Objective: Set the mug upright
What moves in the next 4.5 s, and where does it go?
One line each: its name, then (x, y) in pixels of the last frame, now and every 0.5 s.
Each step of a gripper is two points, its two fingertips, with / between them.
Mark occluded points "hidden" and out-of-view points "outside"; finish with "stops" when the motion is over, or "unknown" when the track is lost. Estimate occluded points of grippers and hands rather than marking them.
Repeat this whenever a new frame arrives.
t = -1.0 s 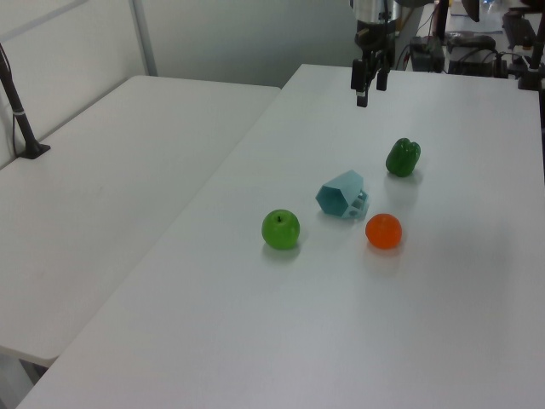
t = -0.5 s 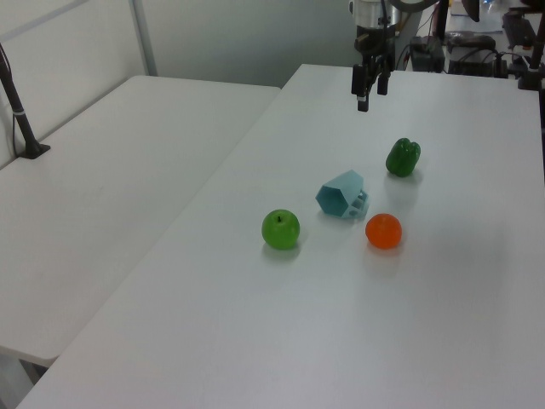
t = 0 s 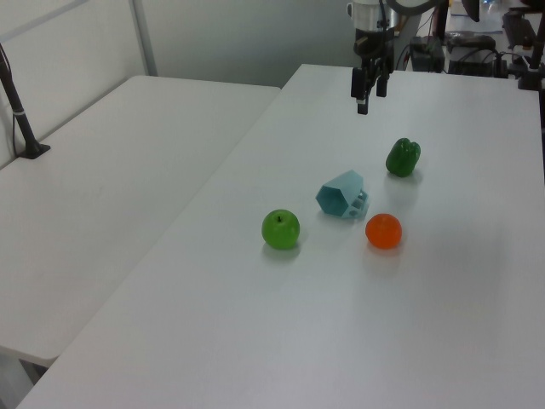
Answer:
light blue mug: (342, 194) (342, 194) (342, 194) (343, 193) (344, 187) (335, 181) (331, 176) (333, 177) (340, 184) (340, 184)
robot gripper: (363, 112)/(381, 95) (355, 166)/(348, 161) (335, 200)/(330, 197) (333, 197)/(330, 193) (332, 191)/(330, 186) (331, 169)/(326, 163) (331, 155)/(328, 148) (330, 156)/(333, 147) (330, 155)/(342, 141) (344, 133)/(359, 118)

